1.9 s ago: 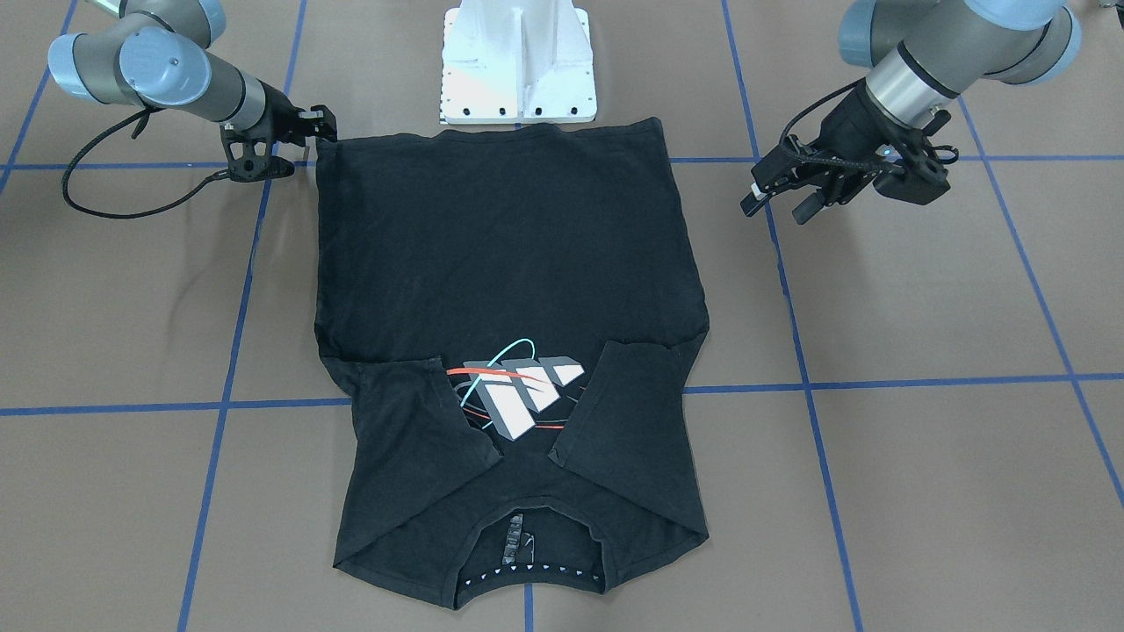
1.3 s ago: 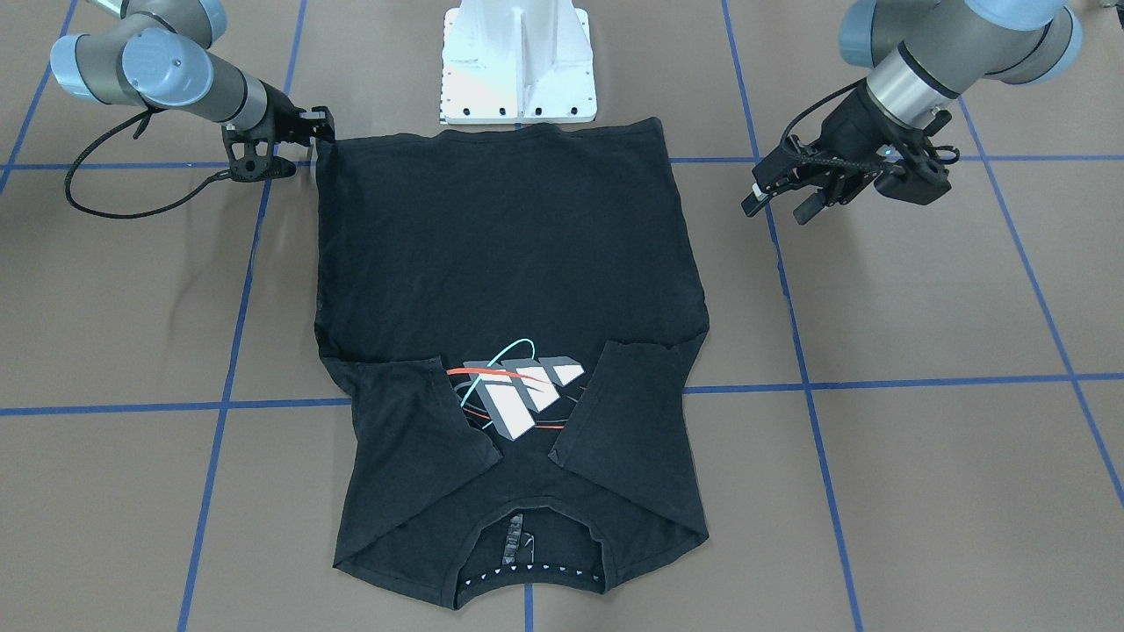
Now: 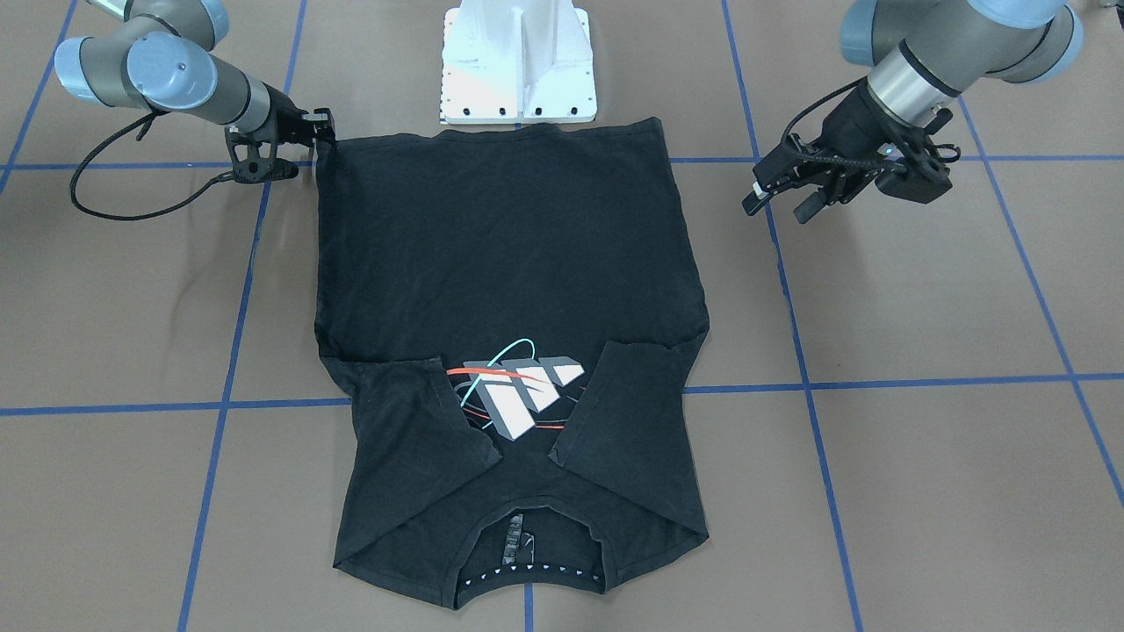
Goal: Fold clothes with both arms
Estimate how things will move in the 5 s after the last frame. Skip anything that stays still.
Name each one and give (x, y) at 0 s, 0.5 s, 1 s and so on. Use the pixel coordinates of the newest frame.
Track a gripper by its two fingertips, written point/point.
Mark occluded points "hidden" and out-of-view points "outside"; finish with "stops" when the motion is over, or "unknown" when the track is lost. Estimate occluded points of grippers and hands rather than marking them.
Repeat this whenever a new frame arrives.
robot's left gripper: (794, 221)/(746, 212) (795, 219)/(748, 211) (796, 219)/(749, 211) (787, 214)/(739, 205) (741, 182)/(695, 176) (674, 135)/(635, 131) (671, 118)/(633, 117) (675, 120)/(638, 121) (675, 121)/(637, 123) (672, 124)/(635, 127) (662, 122)/(625, 126)
robot's right gripper: (334, 139)/(313, 142) (328, 141)/(317, 143) (323, 142)/(322, 142) (327, 140)/(326, 140) (336, 140)/(335, 140) stops

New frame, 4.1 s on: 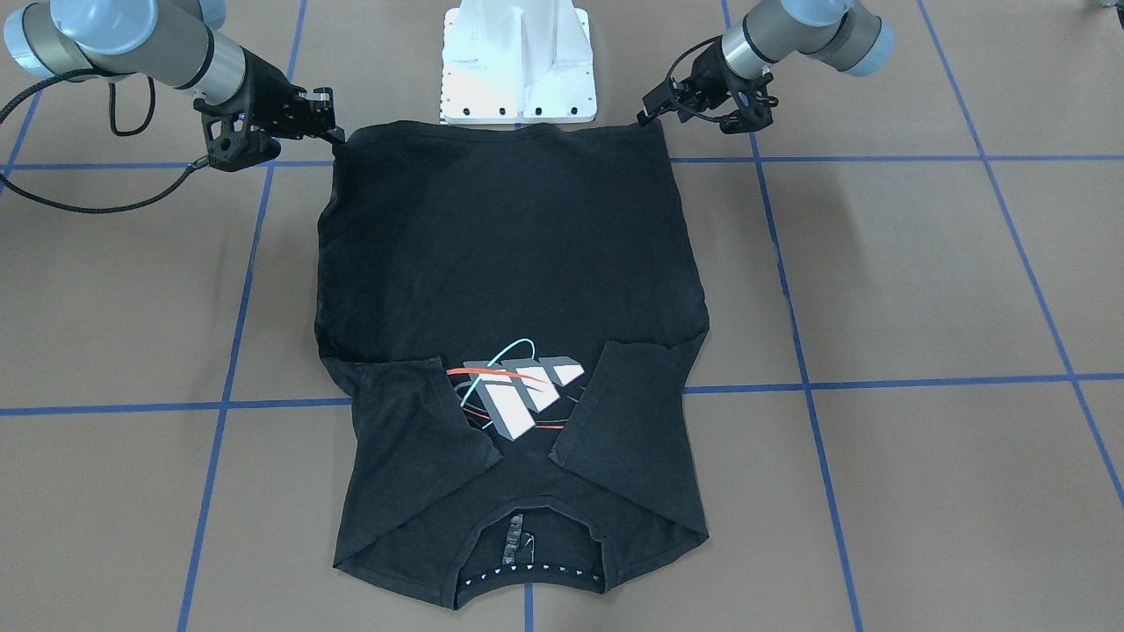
black t-shirt: (515, 349) (515, 349) (515, 349) (515, 349) (515, 349) (515, 349) (515, 349) (514, 349) (513, 345) (511, 342) (510, 302)
robot's left gripper: (675, 121)/(637, 123) (672, 124)/(634, 128) (662, 122)/(624, 125) (657, 122)/(624, 125) (656, 122)/(624, 125) (654, 123)/(625, 126) (654, 123)/(625, 126) (638, 123)/(631, 123) (635, 124)/(634, 124) (633, 108)/(632, 108) (648, 58)/(647, 57)
robot's right gripper: (342, 139)/(341, 139) (343, 139)/(342, 139) (343, 138)/(342, 139) (342, 138)/(341, 138) (339, 137)/(338, 138) (338, 138)/(337, 139) (338, 139)/(337, 139) (336, 140)/(335, 141) (335, 141)/(333, 141) (318, 118)/(317, 118) (291, 58)/(290, 58)

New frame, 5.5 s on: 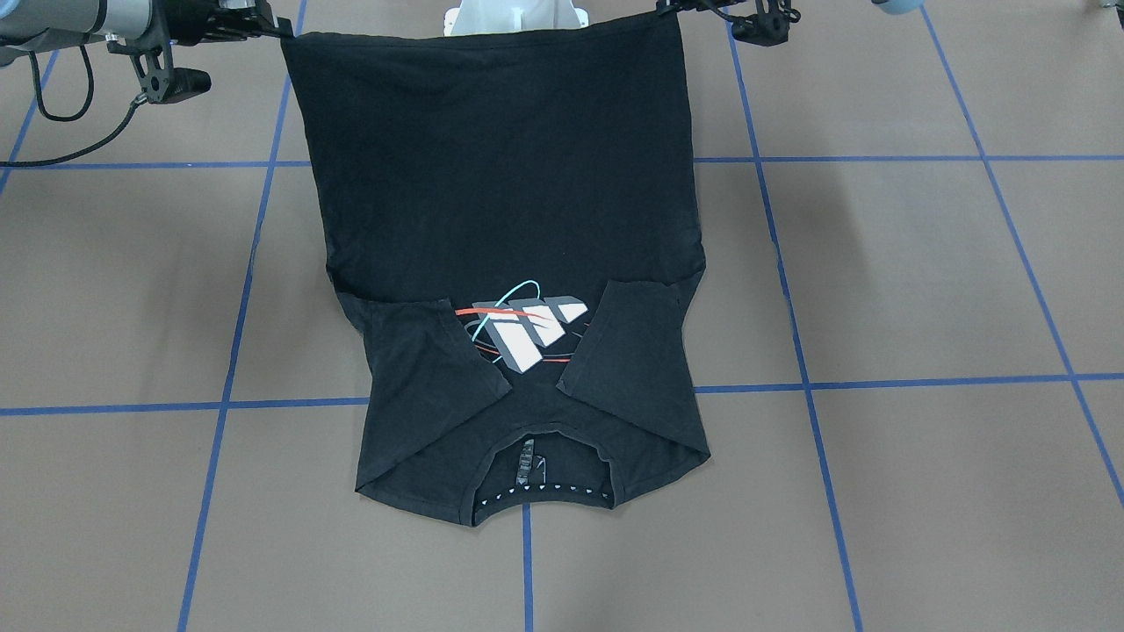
black t-shirt: (511, 256) (520, 296) (529, 335) (530, 358) (529, 370) (530, 375) (532, 381) (532, 382) (532, 383) (532, 385) (532, 394)
robot's left gripper: (658, 10)/(657, 9) (666, 57)/(665, 56) (670, 141)/(669, 140) (710, 272)/(709, 272) (725, 355)/(724, 355) (755, 382)/(754, 383) (771, 401)/(771, 402) (758, 413)/(757, 414) (735, 410)/(734, 411) (738, 402)/(721, 414) (771, 399)/(740, 424)
robot's right gripper: (292, 30)/(291, 31) (309, 112)/(308, 112) (284, 202)/(283, 203) (296, 280)/(295, 280) (286, 355)/(285, 355) (292, 409)/(291, 409) (290, 442)/(288, 442) (291, 445)/(290, 445) (302, 437)/(301, 437) (302, 435)/(297, 435) (315, 429)/(273, 422)

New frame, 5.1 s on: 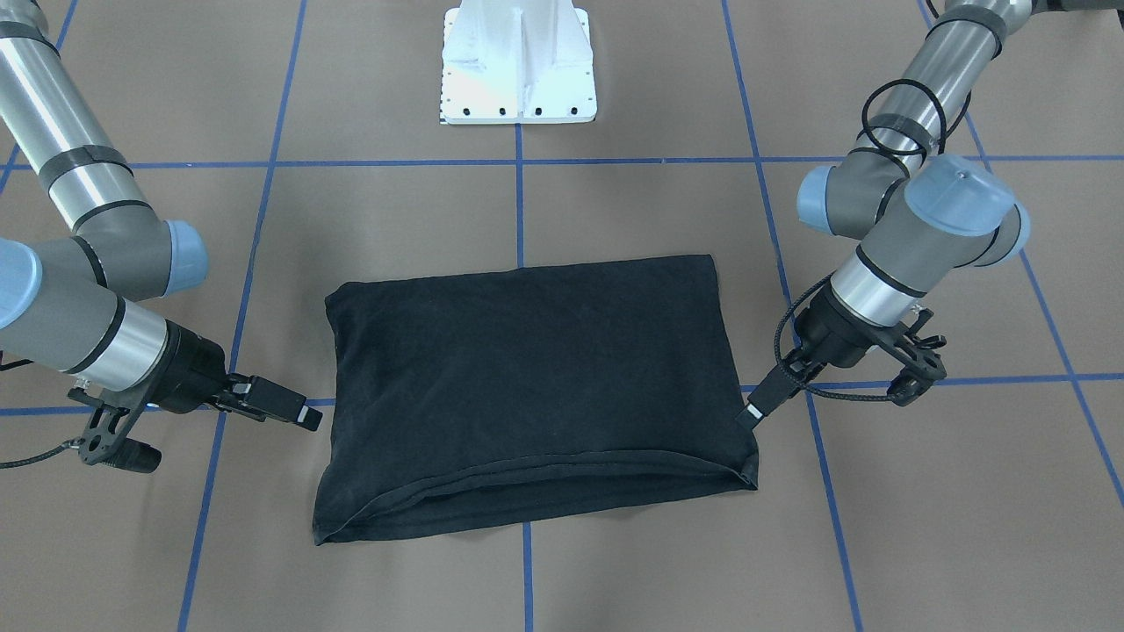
black t-shirt: (532, 395) (532, 395) (532, 395) (532, 395) (532, 392) (518, 351) (497, 291) (497, 268) stops
robot's left gripper: (773, 400)/(742, 425) (779, 395)/(748, 419) (779, 365)/(748, 385) (778, 360)/(746, 379) (779, 360)/(748, 380) (783, 361)/(752, 381) (789, 362)/(758, 382) (793, 360)/(763, 381) (780, 351)/(748, 370) (724, 289)/(688, 297) (714, 267)/(677, 277)
robot's right gripper: (317, 426)/(270, 418) (333, 376)/(289, 365) (352, 329)/(309, 318) (369, 313)/(328, 305) (358, 302)/(350, 300) (361, 237)/(359, 237) (402, 121)/(400, 122) (425, 82)/(423, 83) (448, 78)/(415, 94) (425, 133)/(382, 153) (407, 180)/(363, 196)

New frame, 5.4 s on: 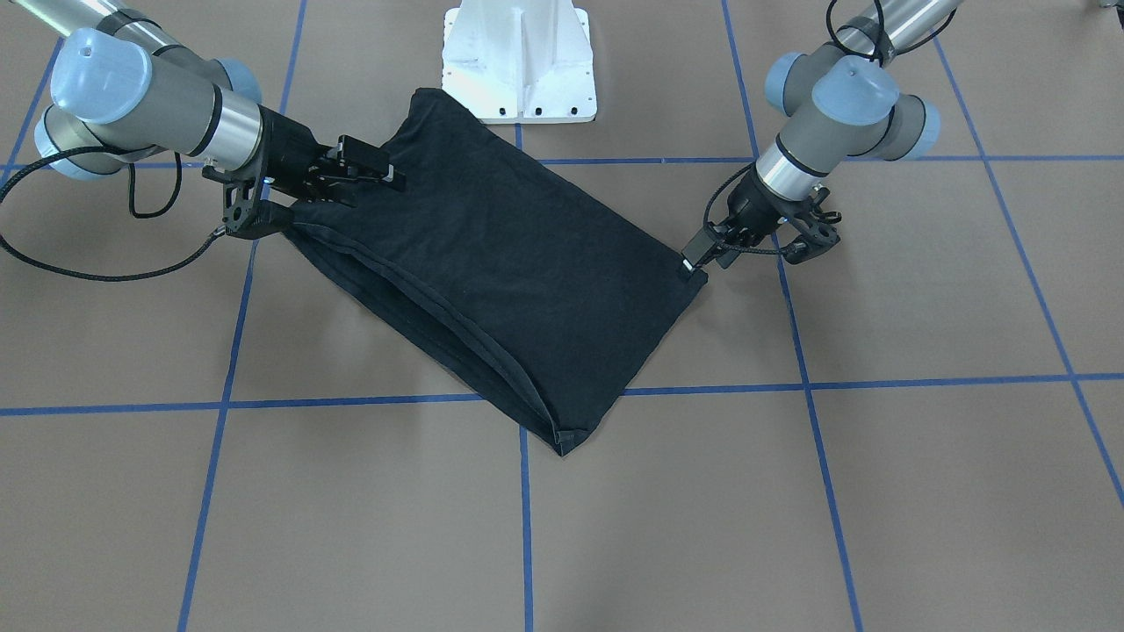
black t-shirt: (499, 270) (499, 270) (499, 270) (499, 270) (499, 270) (502, 278) (511, 299) (520, 320) (529, 344) (539, 370) (544, 384)
robot's left gripper: (717, 267)/(680, 279) (713, 269)/(678, 282) (707, 265)/(673, 277) (704, 265)/(671, 276) (693, 271)/(673, 278) (681, 274)/(681, 274) (694, 298)/(694, 299) (678, 400)/(677, 401) (689, 479)/(688, 480) (666, 515)/(665, 516) (679, 512)/(643, 528)
robot's right gripper: (404, 185)/(360, 201) (400, 188)/(356, 203) (396, 190)/(352, 204) (394, 192)/(350, 206) (391, 195)/(347, 208) (384, 200)/(341, 212) (379, 202)/(336, 214) (373, 205)/(330, 216) (365, 210)/(322, 220) (362, 211)/(320, 221) (360, 217)/(317, 227)

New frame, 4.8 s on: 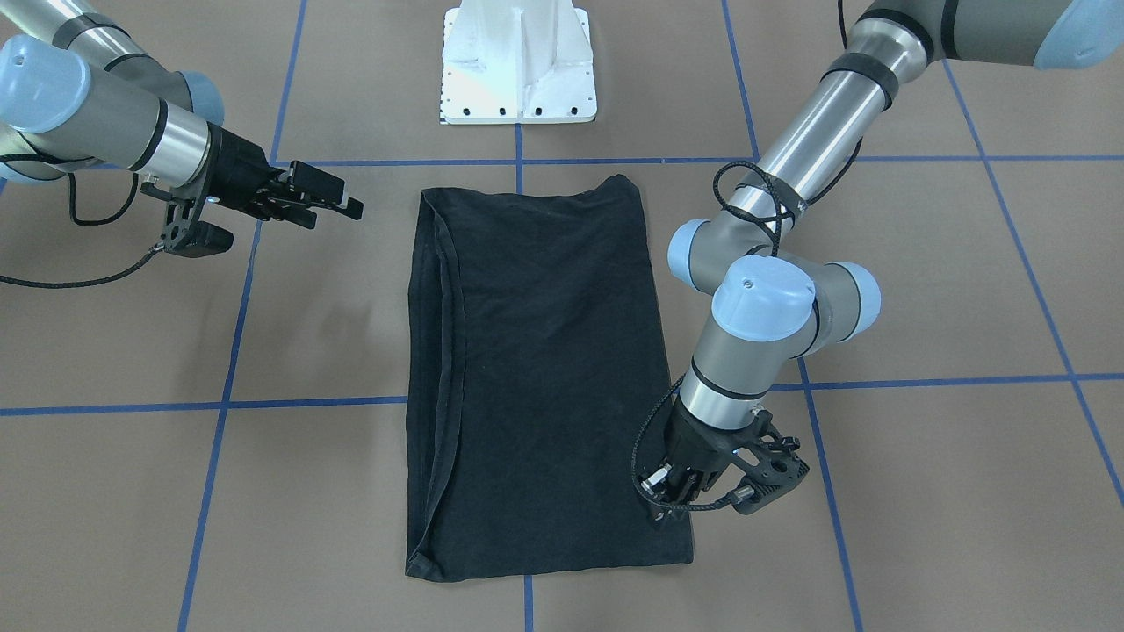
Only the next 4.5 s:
robot's left gripper: (667, 521)/(661, 523) (692, 502)/(637, 524) (731, 431)/(675, 452) (776, 348)/(725, 361) (804, 320)/(754, 329) (818, 307)/(767, 314) stops
robot's right gripper: (361, 213)/(318, 223) (365, 226)/(322, 236) (419, 241)/(370, 246) (463, 223)/(405, 226) (468, 210)/(408, 216) (454, 215)/(404, 224) (452, 221)/(407, 230) (440, 229)/(411, 236) (431, 236)/(402, 243) (413, 238)/(382, 245)

